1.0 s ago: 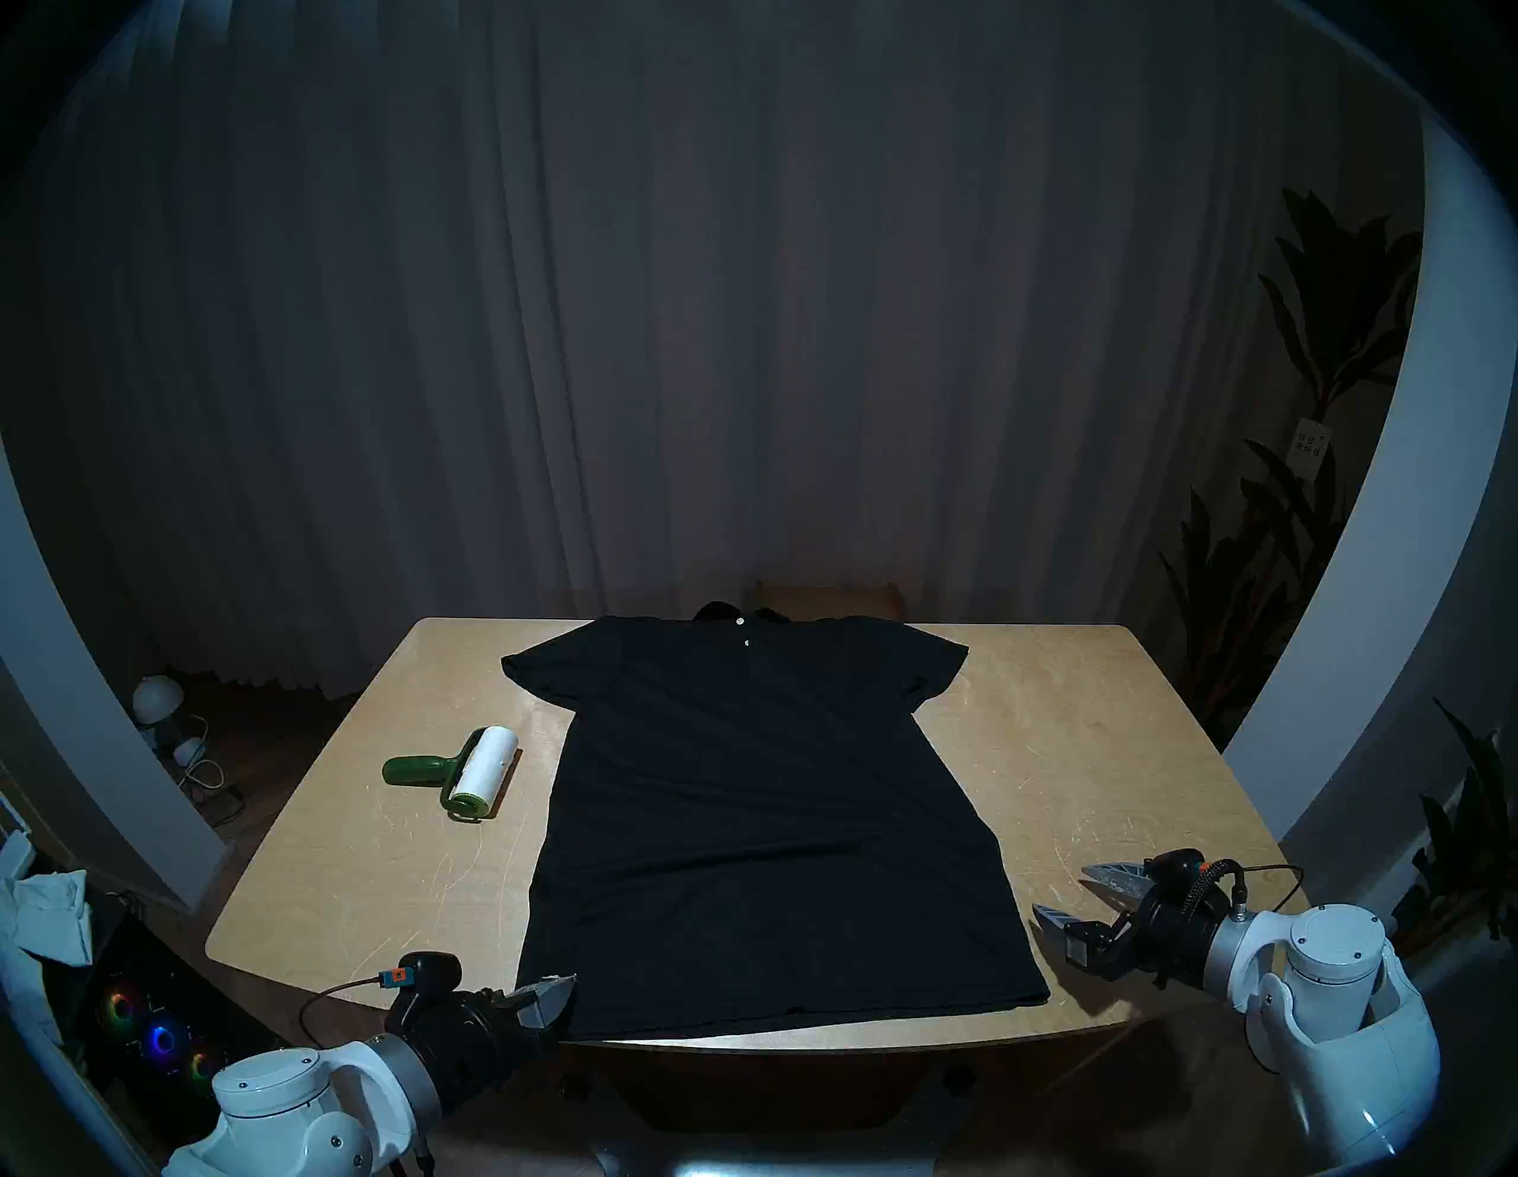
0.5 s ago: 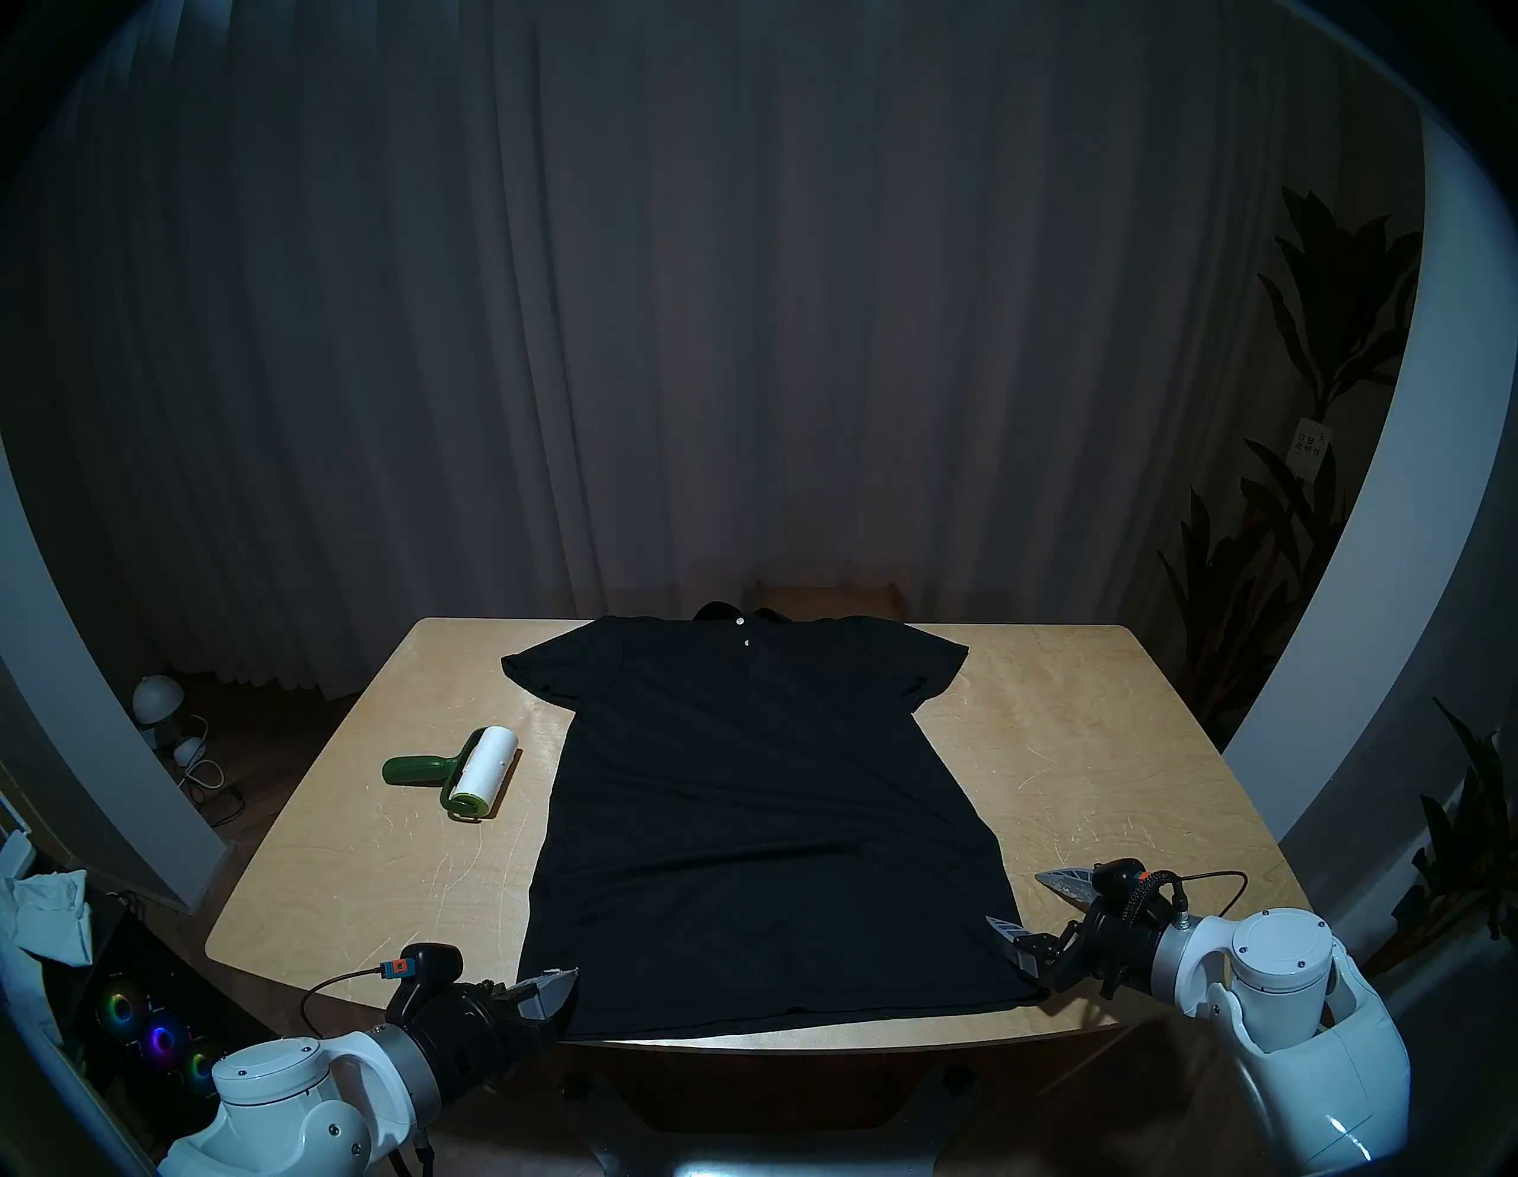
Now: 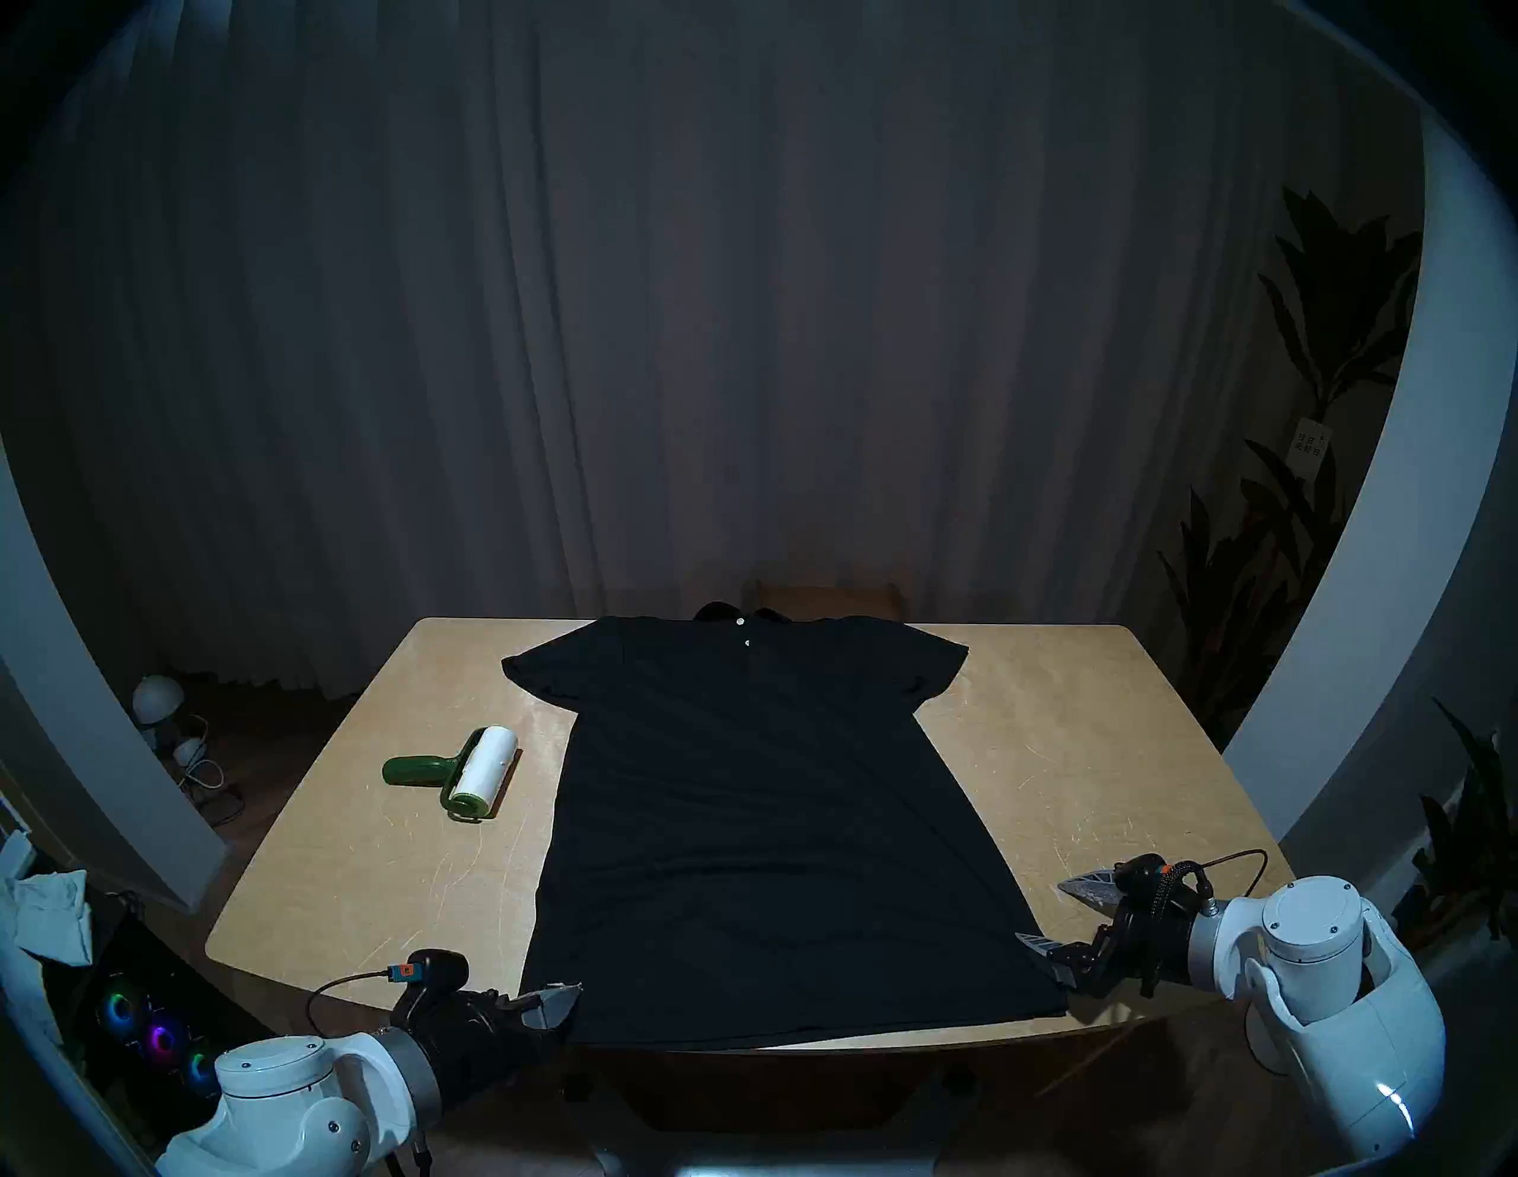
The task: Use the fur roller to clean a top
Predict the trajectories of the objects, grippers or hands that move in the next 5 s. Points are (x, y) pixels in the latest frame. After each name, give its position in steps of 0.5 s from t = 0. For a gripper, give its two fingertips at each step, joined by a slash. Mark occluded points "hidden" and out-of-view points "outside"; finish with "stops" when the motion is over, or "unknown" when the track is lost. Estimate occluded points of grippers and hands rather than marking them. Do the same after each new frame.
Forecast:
robot's left gripper: (576, 992)/(578, 992) (558, 992)/(560, 992) (548, 1000)/(550, 1000) (549, 1006)/(551, 1006) (536, 967)/(537, 967) (434, 857)/(485, 841) (376, 783)/(441, 771) (380, 726)/(447, 717) (401, 702)/(467, 694) (415, 685)/(481, 679) (431, 668)/(496, 663)
robot's right gripper: (1056, 888)/(1016, 935) (1061, 884)/(1025, 932) (1061, 882)/(1027, 932) (1064, 885)/(1031, 936) (1062, 883)/(1030, 934) (1090, 812)/(1047, 850) (1079, 746)/(1027, 769) (1042, 699)/(986, 713) (1025, 676)/(966, 680) (1035, 679)/(974, 673) (1036, 665)/(975, 655)

